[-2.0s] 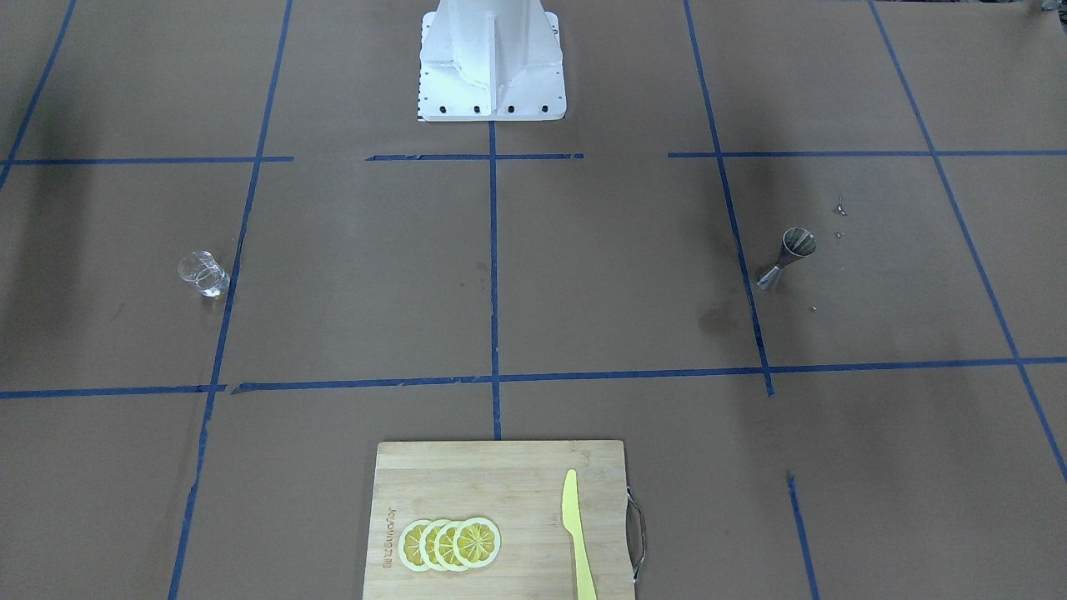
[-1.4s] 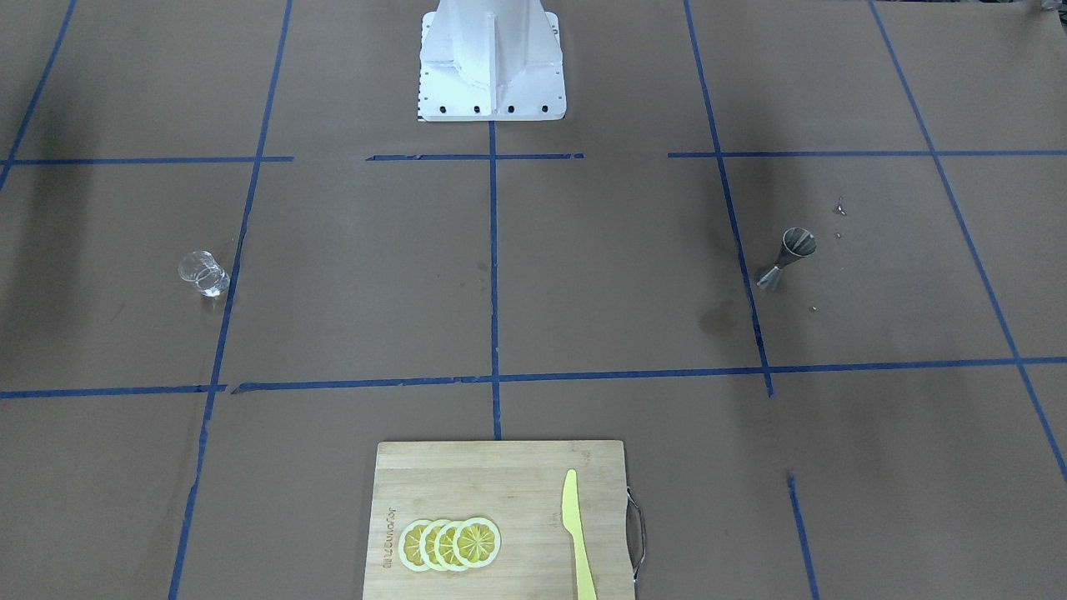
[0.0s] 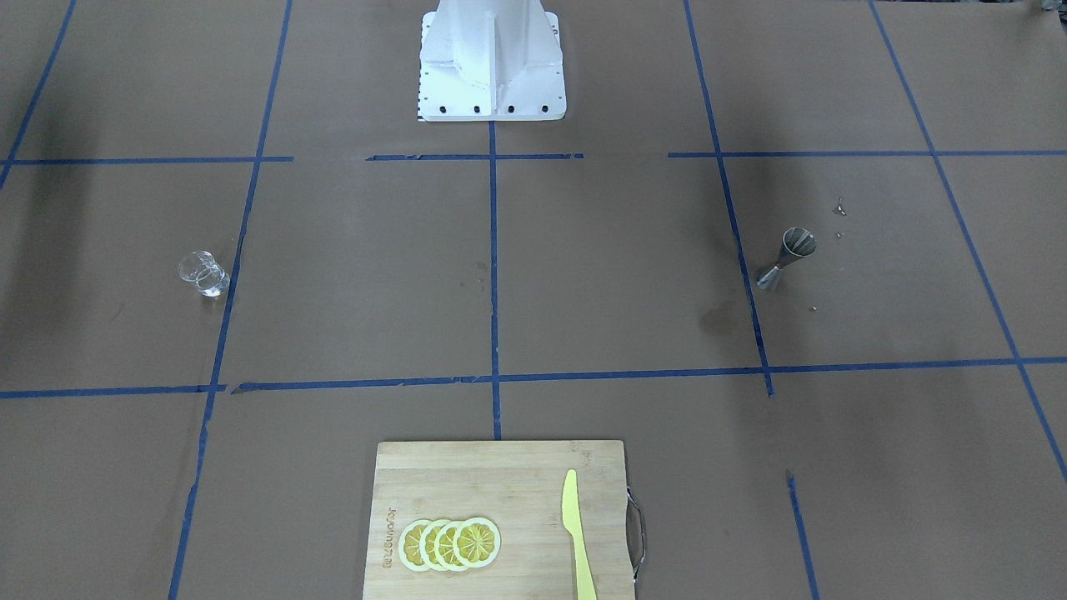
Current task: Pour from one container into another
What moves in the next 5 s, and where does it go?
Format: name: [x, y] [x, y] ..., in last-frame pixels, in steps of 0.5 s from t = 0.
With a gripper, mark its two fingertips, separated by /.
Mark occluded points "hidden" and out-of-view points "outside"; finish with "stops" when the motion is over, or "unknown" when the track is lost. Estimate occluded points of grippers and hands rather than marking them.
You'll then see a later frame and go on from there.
robot's left gripper: outside outside outside outside outside/[1004, 224] [1000, 247]/[934, 227] [961, 242]/[900, 225] [948, 232]/[884, 218] [896, 219]/[838, 209] [827, 206]/[773, 193] [809, 208]/[753, 199]

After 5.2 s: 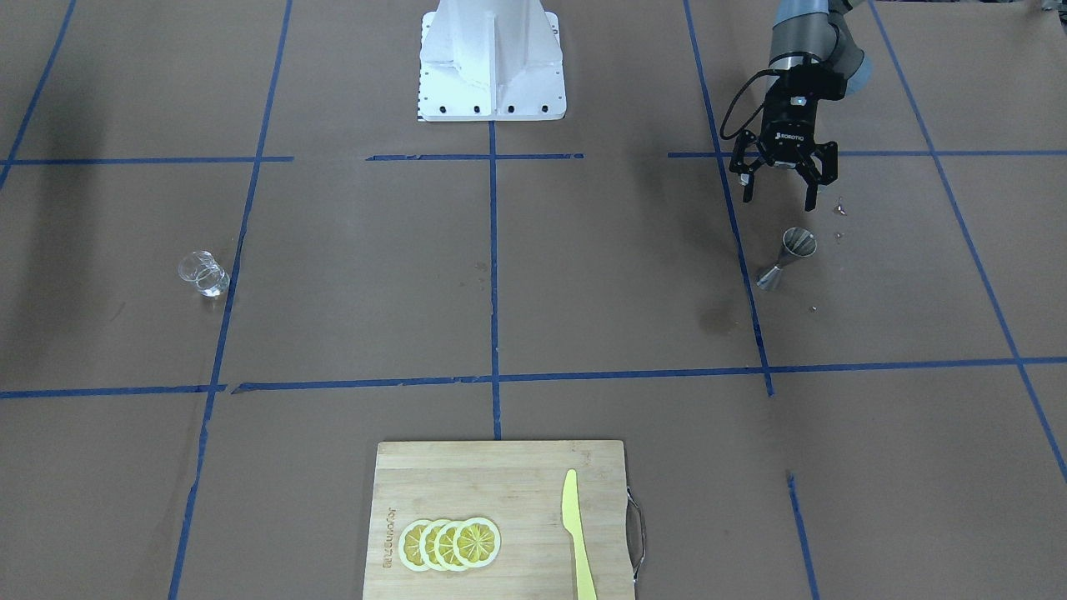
robot's left gripper: [807, 212]/[750, 205] [804, 221]/[748, 214] [806, 230]/[751, 224] [806, 250]/[750, 246] [809, 269]/[753, 267] [808, 277]/[755, 275] [803, 280]/[760, 279] [803, 280]/[764, 279] [803, 281]/[767, 280] stops

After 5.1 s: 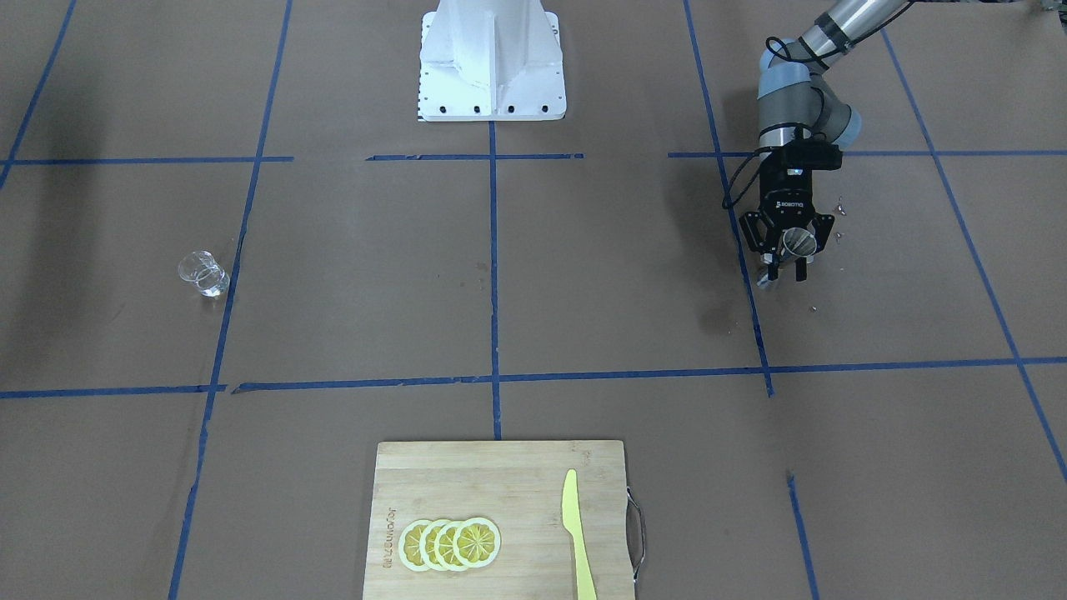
steel jigger: [787, 257] [787, 257] [785, 254] [778, 246] [772, 238] [753, 233] [721, 232] [689, 232] [675, 230] [663, 227] [659, 226]
robot's left gripper: [801, 281]/[774, 280] [799, 281]/[774, 280] [796, 280]/[774, 279] [798, 276]/[785, 275] [790, 261]/[776, 259] [742, 257]/[729, 255] [696, 257]/[682, 254] [682, 256]/[669, 253] [667, 253]/[653, 249] [658, 252]/[645, 248] [658, 252]/[644, 248]
robot's right gripper: outside outside outside outside outside outside [68, 202]/[1, 229] [157, 216]/[95, 235] [176, 226]/[112, 239] [203, 218]/[139, 225] [233, 228]/[171, 233]

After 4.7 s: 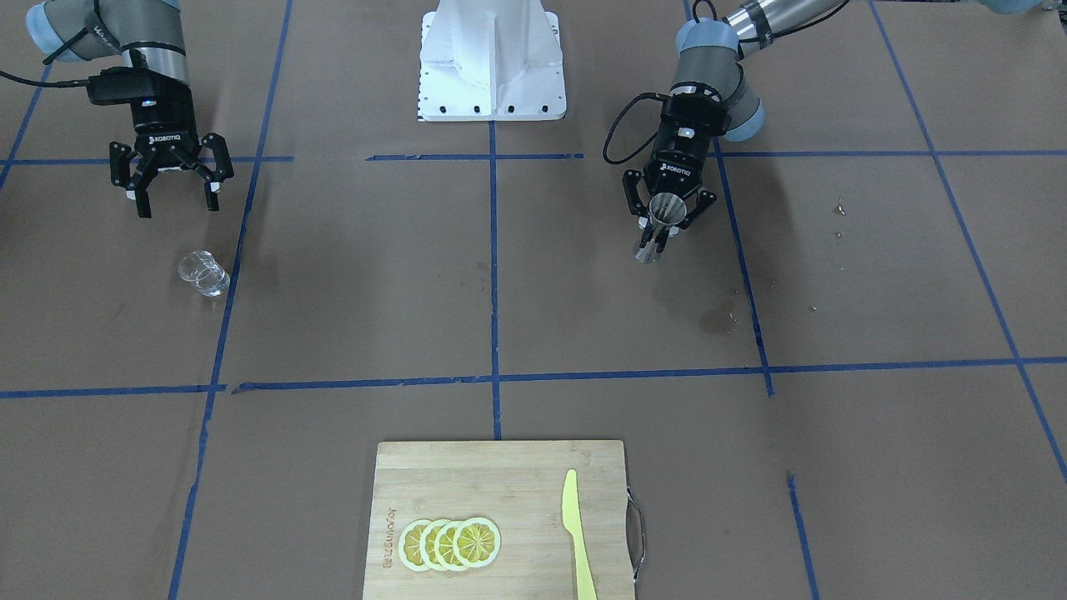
steel jigger: [659, 227] [659, 226] [659, 225] [659, 225] [660, 225] [660, 225] [659, 225] [659, 225] [633, 216] [606, 206] [581, 198]
small clear glass cup: [203, 273] [203, 273] [203, 273] [203, 273] [203, 273] [206, 272] [209, 270] [212, 268] [220, 265] [229, 261] [239, 257]
robot's left gripper: [658, 252]/[645, 248] [658, 252]/[644, 248] [658, 251]/[644, 247] [659, 251]/[645, 247] [660, 251]/[646, 247] [660, 251]/[647, 247] [660, 250]/[646, 247] [658, 250]/[645, 246] [621, 237]/[608, 232] [587, 224]/[574, 217] [580, 224]/[567, 218]
robot's right gripper: [211, 217]/[147, 224] [240, 232]/[178, 237] [231, 245]/[170, 249] [233, 271]/[173, 273] [233, 283]/[173, 284] [237, 287]/[178, 287] [227, 294]/[189, 294] [234, 290]/[200, 292] [255, 280]/[221, 286] stops

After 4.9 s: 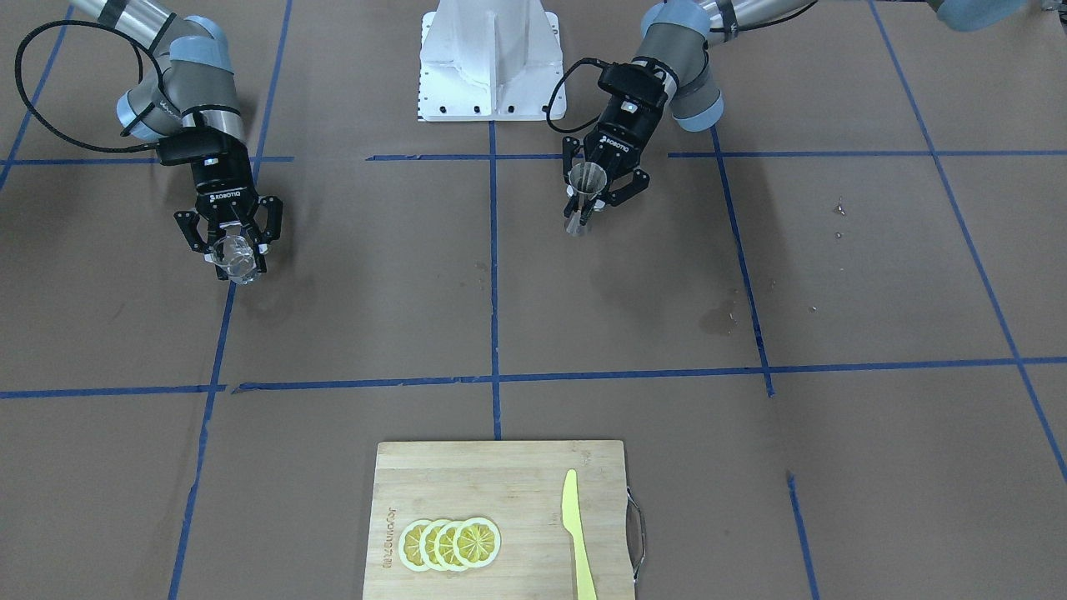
steel jigger: [582, 197] [572, 205] [547, 209] [523, 211] [508, 207] [501, 207] [494, 208] [487, 208] [479, 205] [470, 202] [465, 200]
small clear glass cup: [237, 258] [257, 247] [311, 213] [367, 178] [411, 148] [423, 143] [434, 138] [446, 134] [445, 138] [443, 144] [441, 147]
robot's left gripper: [581, 224]/[569, 218] [572, 232]/[559, 226] [542, 234]/[529, 228] [519, 238]/[508, 232] [506, 233]/[495, 226] [501, 230]/[490, 222] [494, 231]/[484, 223] [484, 232]/[474, 225] [473, 227]/[463, 219] [464, 224]/[453, 216] [460, 224]/[450, 217]
robot's right gripper: [261, 279]/[227, 285] [281, 267]/[246, 275] [344, 238]/[308, 247] [408, 193]/[371, 203] [439, 169]/[400, 180] [459, 155]/[419, 167] [470, 157]/[430, 165] [472, 157]/[432, 162] [468, 163]/[428, 166] [463, 169]/[424, 171] [459, 174]/[422, 173]

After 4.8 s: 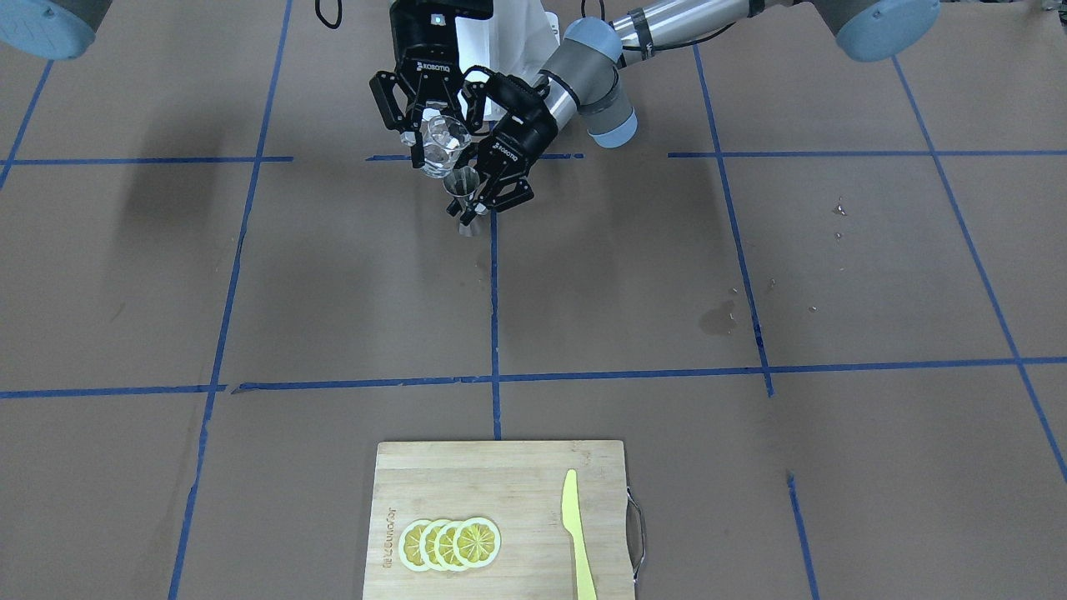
small clear glass cup: [442, 147] [439, 147] [437, 146] [434, 145] [430, 145] [425, 146] [420, 147] stops
robot's right gripper: [460, 173]/[422, 173] [455, 175]/[420, 173] [448, 176]/[415, 173] [443, 174]/[413, 170] [439, 175]/[411, 169] [431, 175]/[405, 168] [425, 175]/[400, 168] [419, 173]/[395, 166] stops

